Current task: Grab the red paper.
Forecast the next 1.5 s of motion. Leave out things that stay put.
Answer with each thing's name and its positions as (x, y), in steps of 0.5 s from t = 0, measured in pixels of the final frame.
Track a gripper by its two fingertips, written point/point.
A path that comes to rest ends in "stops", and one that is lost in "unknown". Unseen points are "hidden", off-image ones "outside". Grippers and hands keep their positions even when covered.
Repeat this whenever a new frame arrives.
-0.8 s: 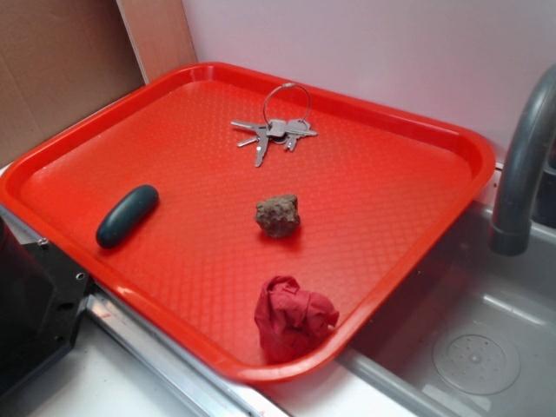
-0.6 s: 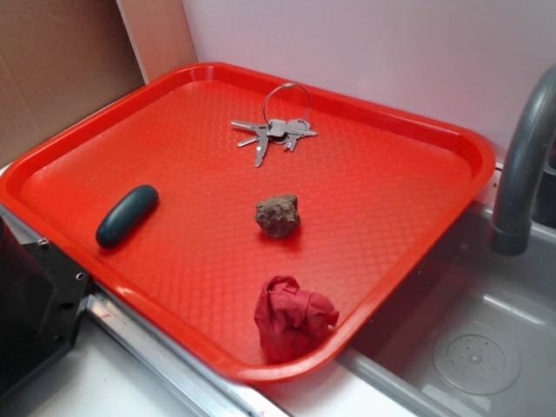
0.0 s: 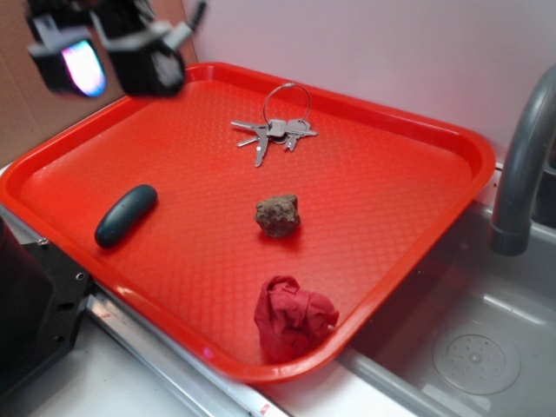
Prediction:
robot's right gripper: (110, 106)/(172, 106) (232, 266)/(305, 274) (235, 269)/(308, 278) (273, 331)/(345, 344)

